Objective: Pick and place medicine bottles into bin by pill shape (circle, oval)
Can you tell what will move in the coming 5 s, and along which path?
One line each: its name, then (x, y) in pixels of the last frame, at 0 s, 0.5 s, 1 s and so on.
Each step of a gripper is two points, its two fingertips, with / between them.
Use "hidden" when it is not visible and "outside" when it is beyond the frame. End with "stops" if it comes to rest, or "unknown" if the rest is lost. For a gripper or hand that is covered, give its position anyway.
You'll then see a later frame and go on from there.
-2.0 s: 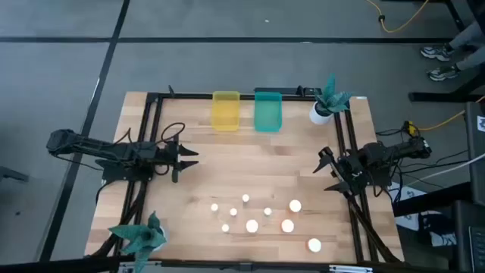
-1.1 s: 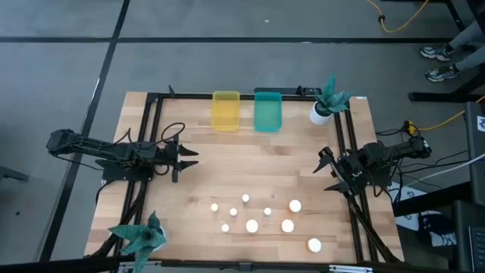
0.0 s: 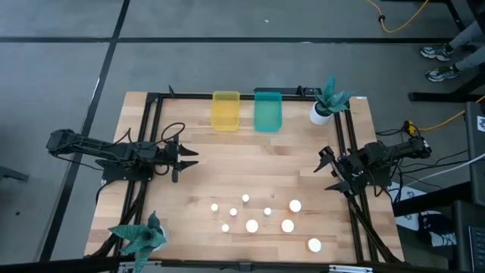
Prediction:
robot's right gripper: (324, 189)/(314, 172) (323, 185)/(313, 168) (323, 172)/(313, 158) (314, 173)/(309, 159) (299, 183)/(301, 169) (303, 197)/(310, 184) (314, 219)/(321, 205) (309, 212)/(315, 198) (309, 210)/(313, 195) (307, 215)/(306, 198) (299, 212)/(298, 196)

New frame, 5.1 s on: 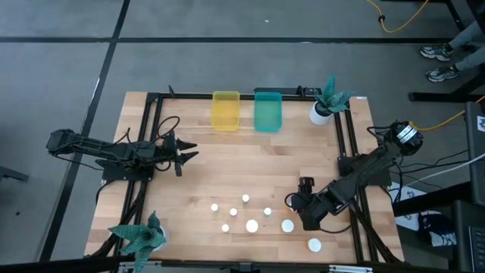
amber bottle with white cap: (294, 206) hidden hidden hidden hidden hidden hidden hidden hidden hidden (265, 104)
robot's right gripper: (297, 213)/(296, 196) (294, 214)/(293, 197) (293, 211)/(292, 199) (283, 177)/(286, 166) (270, 124)/(275, 113) (260, 108)/(265, 101) (262, 102)/(269, 96) (262, 103)/(269, 98) (261, 103)/(269, 97) (265, 102)/(272, 96) (286, 148)/(289, 136)

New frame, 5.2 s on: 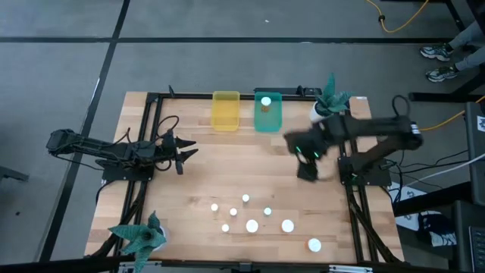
amber bottle with white cap: (313, 245) (313, 245) (313, 245) (310, 242) (306, 240) (303, 237) (302, 237) (301, 236) (299, 235) (294, 227) (290, 221)
amber bottle with white cap: (287, 225) (287, 225) (287, 225) (287, 225) (287, 225) (287, 225) (287, 225) (287, 225) (287, 225) (281, 218) (277, 213)
robot's right gripper: (302, 168)/(305, 157) (334, 222)/(340, 212) (333, 250)/(340, 241) (321, 250)/(324, 238) (314, 247)/(315, 234) (309, 240)/(311, 227) (308, 241)/(310, 229) (308, 245)/(308, 232) (302, 241)/(301, 228) (294, 235)/(294, 222) (290, 227)/(291, 215)

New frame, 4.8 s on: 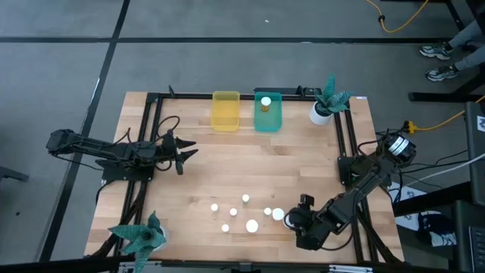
amber bottle with white cap: (290, 221) (289, 220) (288, 216) (287, 214) (286, 211) hidden hidden hidden (275, 111) (273, 113) (271, 114)
robot's right gripper: (290, 228)/(292, 215) (289, 227)/(291, 214) (285, 227)/(288, 211) (284, 224)/(287, 208) (284, 221)/(287, 211) (287, 190)/(292, 181) (277, 128)/(283, 119) (265, 106)/(271, 99) (269, 114)/(275, 108) stops

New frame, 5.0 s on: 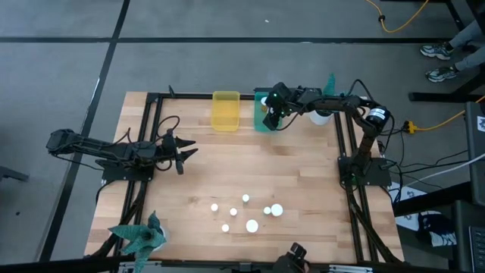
robot's right gripper: (267, 117)/(272, 111) (266, 116)/(273, 108) (274, 114)/(282, 107) (287, 155)/(291, 144) (304, 193)/(308, 180) (291, 211)/(291, 197) (282, 217)/(278, 203) (276, 214)/(273, 200) (273, 211)/(271, 198) (273, 211)/(271, 198) (274, 201)/(273, 190)

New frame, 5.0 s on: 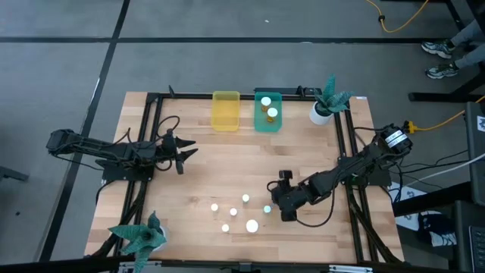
robot's right gripper: (274, 201)/(273, 190) (264, 162)/(267, 151) (257, 133)/(262, 124) (256, 121)/(261, 112) (254, 120)/(258, 112) (257, 115)/(262, 107) (257, 113)/(261, 106) (258, 113)/(263, 106) (257, 113)/(263, 105) (263, 117)/(269, 110) (267, 171)/(268, 160)

